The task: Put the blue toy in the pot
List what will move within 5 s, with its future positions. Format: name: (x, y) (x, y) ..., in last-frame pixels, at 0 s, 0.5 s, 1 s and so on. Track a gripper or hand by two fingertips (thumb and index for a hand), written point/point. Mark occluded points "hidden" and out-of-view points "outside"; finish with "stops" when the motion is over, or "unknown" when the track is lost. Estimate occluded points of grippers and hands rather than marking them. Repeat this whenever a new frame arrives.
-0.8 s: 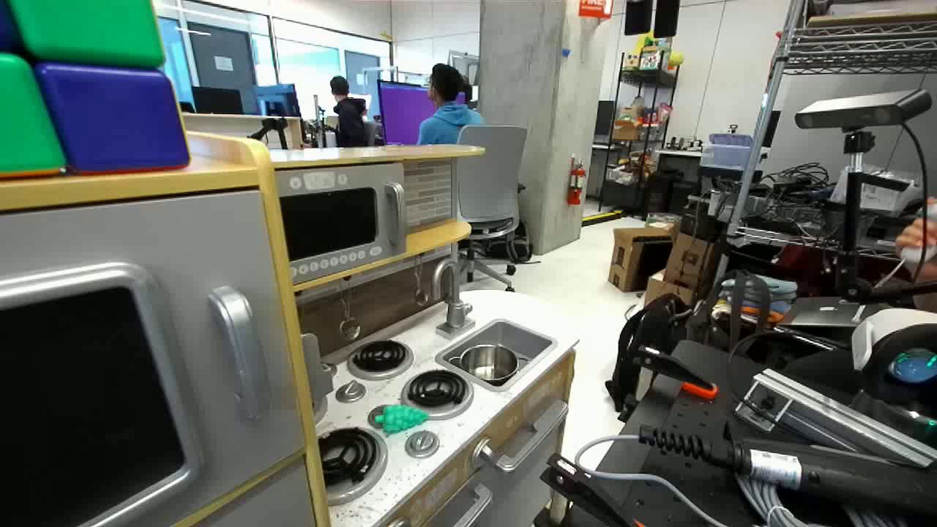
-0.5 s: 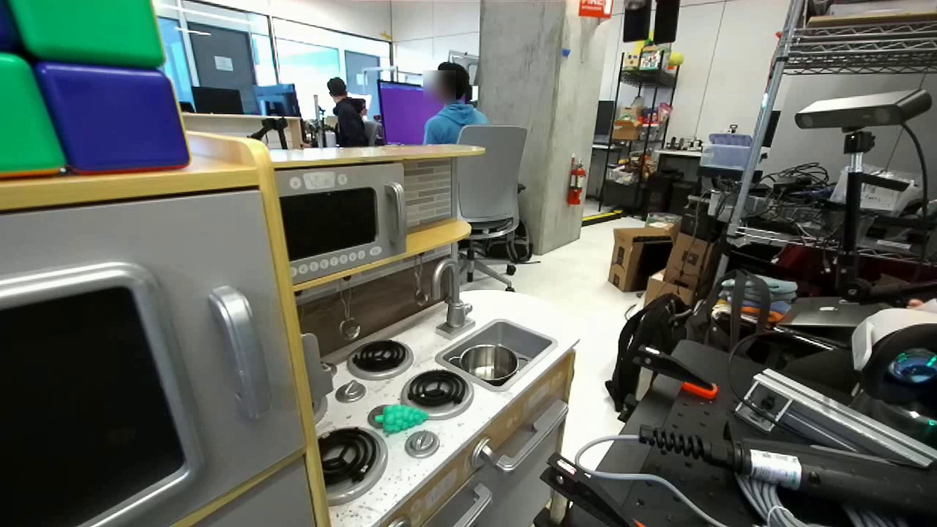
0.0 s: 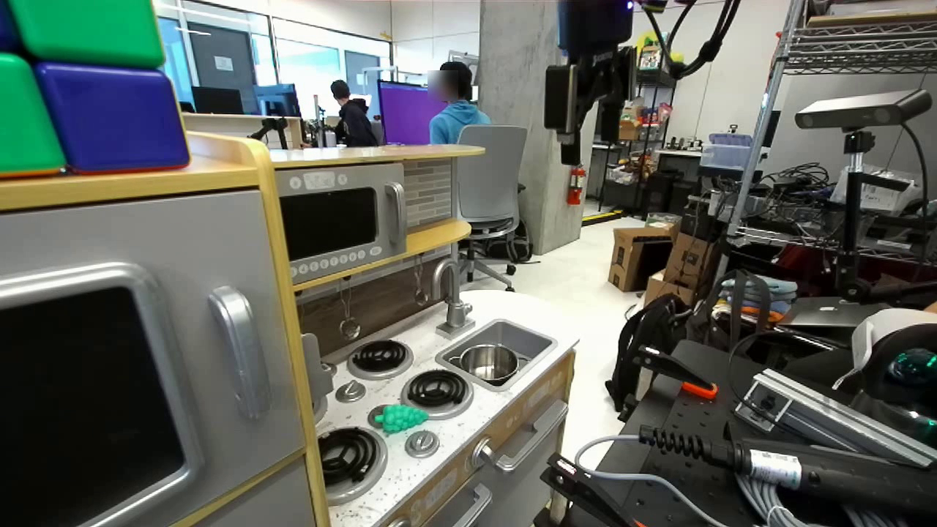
human hand: outside outside outside (906, 200)/(884, 203) (886, 220)/(864, 222) (917, 294)/(902, 298) outside outside (917, 244)/(902, 256) (918, 265)/(903, 273) (919, 285)/(904, 291)
gripper: (609, 141)/(573, 162) (565, 141)/(529, 161) (566, 138)/(537, 161) (551, 161)/(548, 183) (508, 188)/(524, 207) (501, 202)/(521, 216) (470, 272)/(477, 298) (431, 322)/(430, 356) (413, 319)/(411, 353) (405, 319)/(397, 351) (408, 356)/(403, 391)

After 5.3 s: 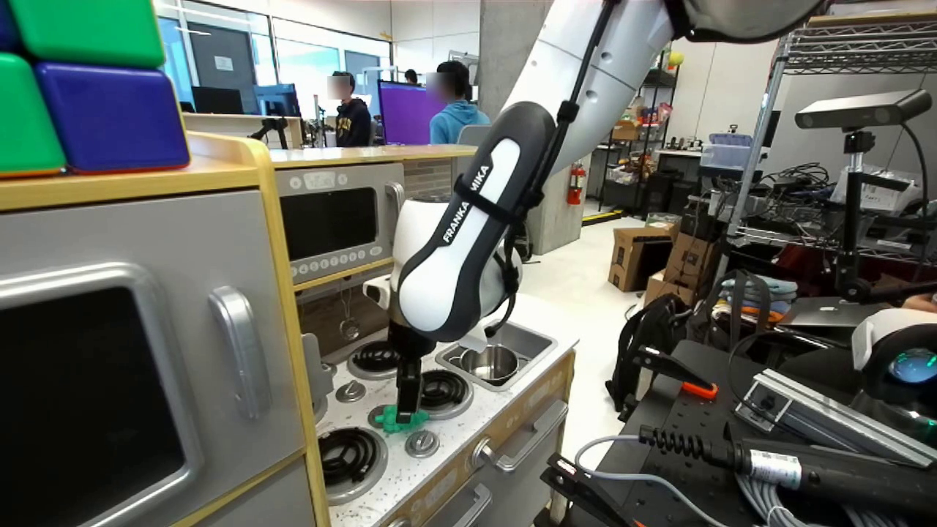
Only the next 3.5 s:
blue-green toy grapes: (400, 419) (400, 419) (400, 419) (398, 419) (420, 363) (481, 355) (493, 348) (478, 365)
human hand: (919, 299)/(905, 303) (918, 297)/(903, 303) (918, 297)/(903, 305) (897, 256)/(879, 265) (908, 263)/(890, 271) outside outside outside
gripper: (404, 381)/(404, 419) (399, 400)/(405, 438) (401, 406)/(405, 440) (399, 414)/(400, 432) (422, 362)/(418, 376) (484, 354)/(475, 362) (496, 350)/(483, 353) (491, 352)/(473, 350)

